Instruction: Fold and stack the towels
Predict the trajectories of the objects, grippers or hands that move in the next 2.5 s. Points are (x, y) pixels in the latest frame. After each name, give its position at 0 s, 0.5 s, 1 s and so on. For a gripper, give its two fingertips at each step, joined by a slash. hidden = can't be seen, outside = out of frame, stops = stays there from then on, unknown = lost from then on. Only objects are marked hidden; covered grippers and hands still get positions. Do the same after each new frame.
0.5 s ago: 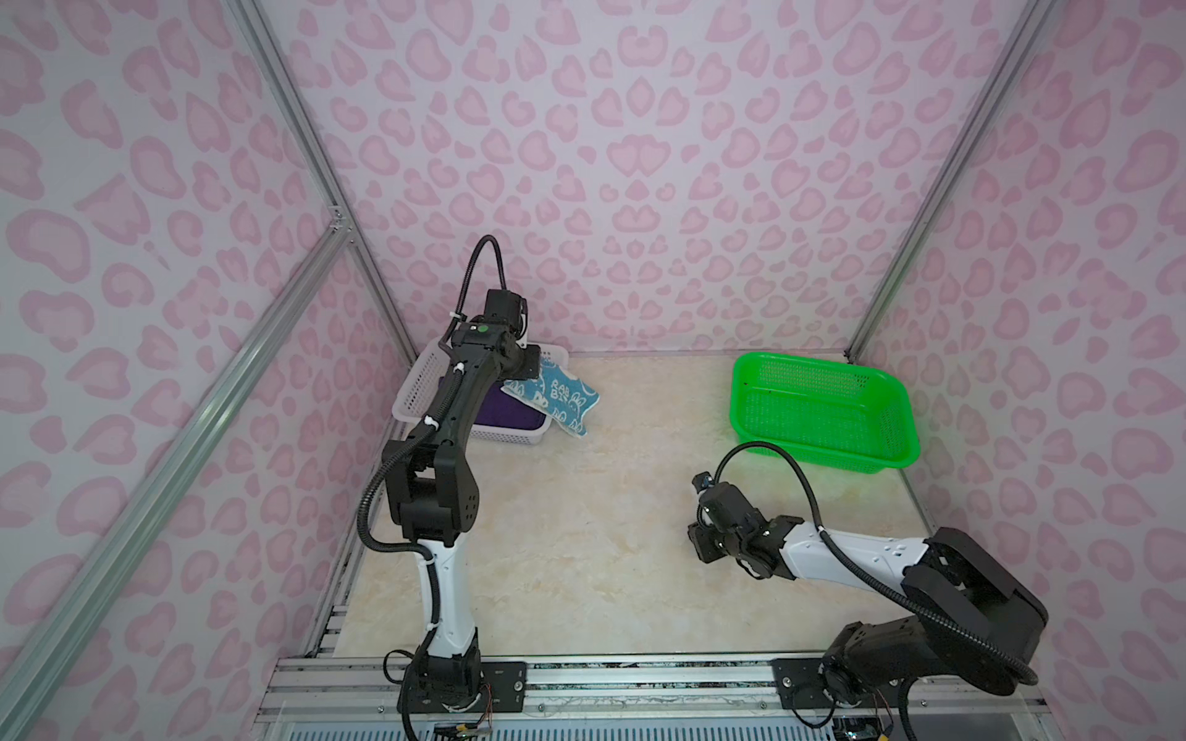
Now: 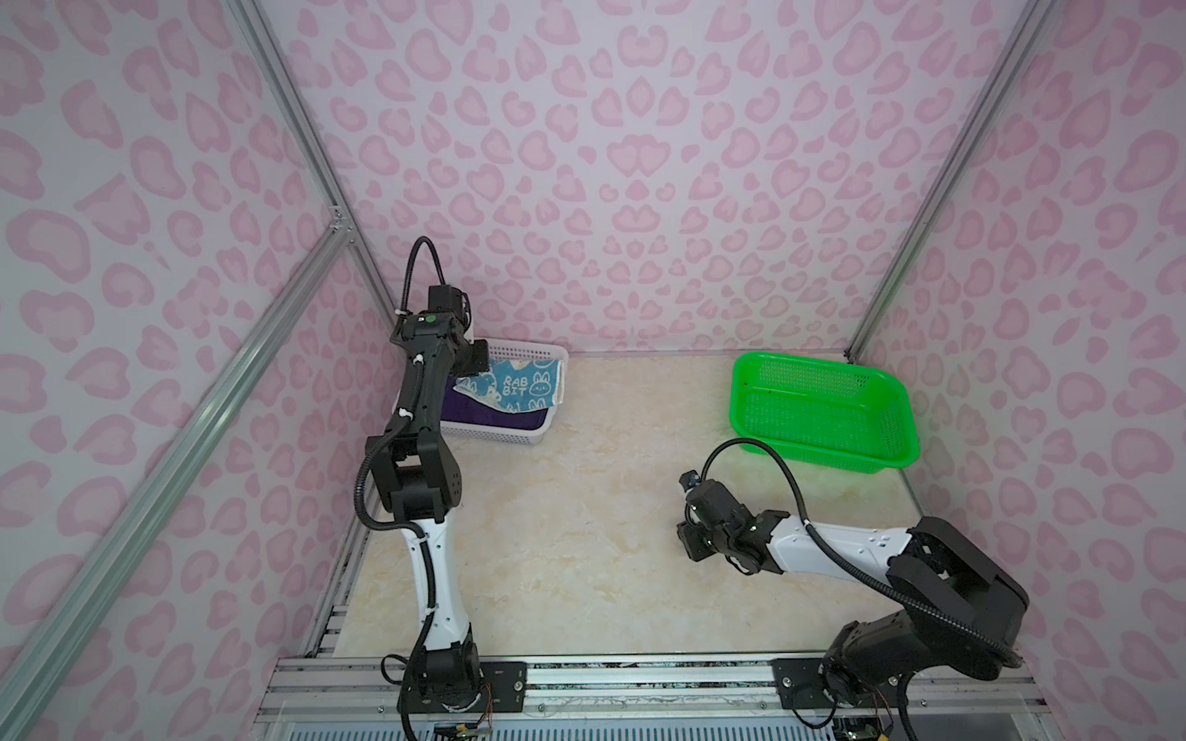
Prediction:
blue patterned towel: (512, 385) (503, 395) (496, 403) stops
robot's left gripper: (476, 369)/(479, 369) (448, 386)/(482, 384) (447, 400)/(488, 393) (455, 403)/(498, 394) (458, 414)/(506, 406) (451, 473)/(500, 464)
robot's right gripper: (680, 534)/(701, 525) (671, 533)/(691, 522) (672, 524)/(693, 511) (702, 513)/(725, 501) (738, 491)/(765, 484) (770, 476)/(815, 471)

